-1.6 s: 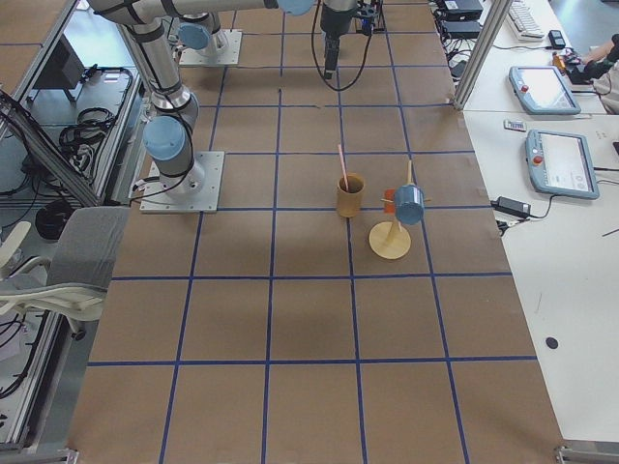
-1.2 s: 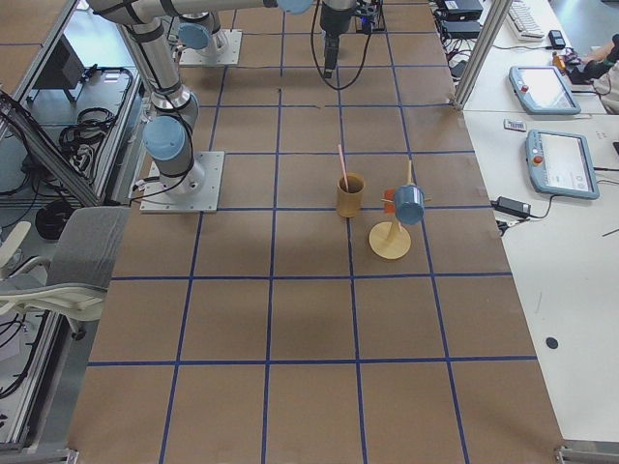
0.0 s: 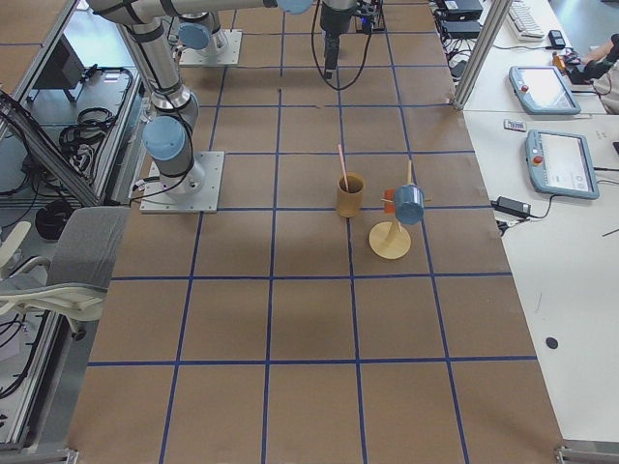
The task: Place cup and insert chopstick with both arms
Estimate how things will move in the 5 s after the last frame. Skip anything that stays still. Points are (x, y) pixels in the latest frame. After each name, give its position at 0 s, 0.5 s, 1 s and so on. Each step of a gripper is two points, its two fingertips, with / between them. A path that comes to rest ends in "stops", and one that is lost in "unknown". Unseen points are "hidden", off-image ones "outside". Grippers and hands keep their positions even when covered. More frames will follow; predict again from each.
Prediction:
robot's left gripper: outside outside outside outside outside outside outside outside outside (342, 16)/(341, 29) (330, 28)/(329, 41)
robot's right gripper: (328, 58)/(327, 77) (328, 58)/(328, 77) (328, 58)/(328, 77) (327, 58)/(327, 78) (327, 59)/(327, 78) (327, 60)/(327, 80) (327, 62)/(328, 81) (327, 62)/(328, 82) (327, 63)/(327, 82) (330, 67)/(333, 86) (344, 99)/(352, 119)

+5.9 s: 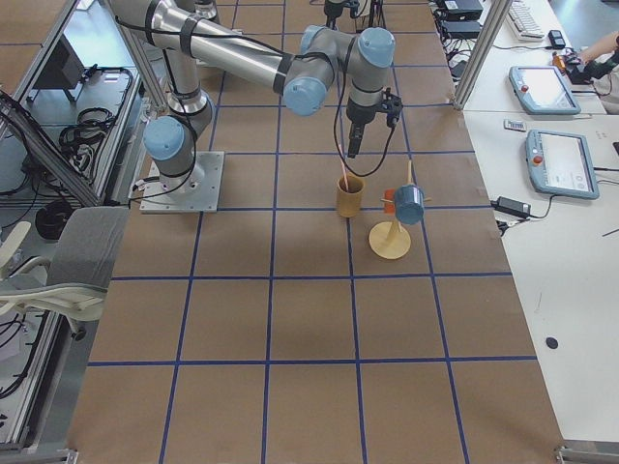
pink chopstick: (345, 177) (345, 177) (345, 177) (345, 177) (345, 177) (346, 176) (347, 175) (349, 174) (347, 166) (342, 152) (345, 123)
robot's left gripper: (328, 38)/(328, 40) (329, 45)/(330, 46) (339, 64)/(339, 65) (348, 82)/(348, 83) (345, 84)/(349, 90) (350, 62)/(357, 76) (338, 19)/(337, 33) (324, 6)/(322, 19) outside outside outside
robot's right gripper: (355, 133)/(351, 156) (359, 139)/(348, 160) (352, 145)/(340, 160) (346, 145)/(334, 159) (344, 147)/(333, 158) (340, 150)/(335, 155) (339, 151)/(337, 153) (339, 147)/(337, 148) (335, 141)/(333, 142) (331, 122)/(329, 124) (328, 95)/(326, 97)

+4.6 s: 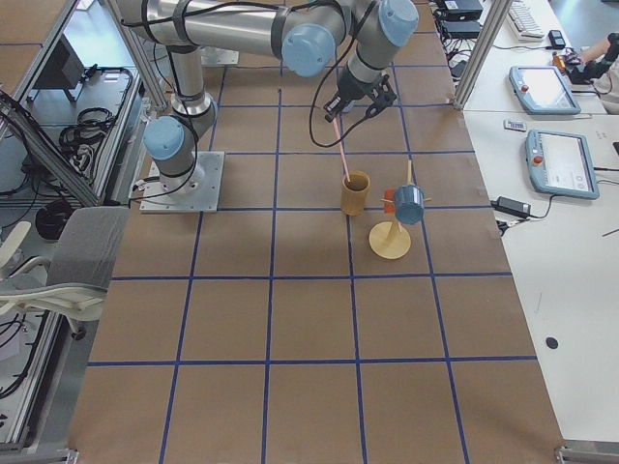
pink chopstick: (341, 149) (346, 116) (351, 83) (354, 55) (346, 61) (346, 65) (346, 70) (346, 74) (346, 78) stops
robot's right gripper: (330, 116)/(328, 118) (329, 89)/(327, 91) (345, 53)/(342, 55) (352, 35)/(349, 36) (348, 34)/(345, 35) (350, 33)/(348, 34) (352, 36)/(349, 36) (353, 40)/(350, 41) (365, 40)/(342, 47) (365, 39)/(341, 52) (347, 43)/(336, 65)

